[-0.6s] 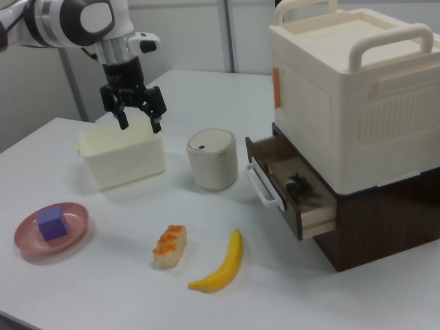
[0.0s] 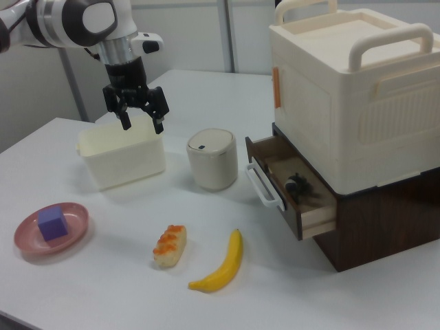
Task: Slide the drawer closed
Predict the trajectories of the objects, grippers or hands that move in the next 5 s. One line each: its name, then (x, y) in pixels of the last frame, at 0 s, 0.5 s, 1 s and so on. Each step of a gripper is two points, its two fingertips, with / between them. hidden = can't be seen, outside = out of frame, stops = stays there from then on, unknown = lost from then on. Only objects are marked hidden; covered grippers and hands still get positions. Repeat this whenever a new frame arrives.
dark wooden drawer with white handle: (288, 185) (288, 185) (288, 185) (288, 185) (288, 185) (289, 185) (295, 183) (300, 182) (303, 180) (306, 178) (309, 177)
gripper: (160, 133)/(130, 130) (160, 133)/(131, 130) (149, 137)/(141, 136) (144, 138)/(144, 138) (175, 162)/(174, 161) (216, 190)/(216, 190) (250, 199)/(250, 199) (278, 203)/(278, 203) (297, 201)/(297, 201) (293, 196)/(292, 196) (232, 162)/(232, 162)

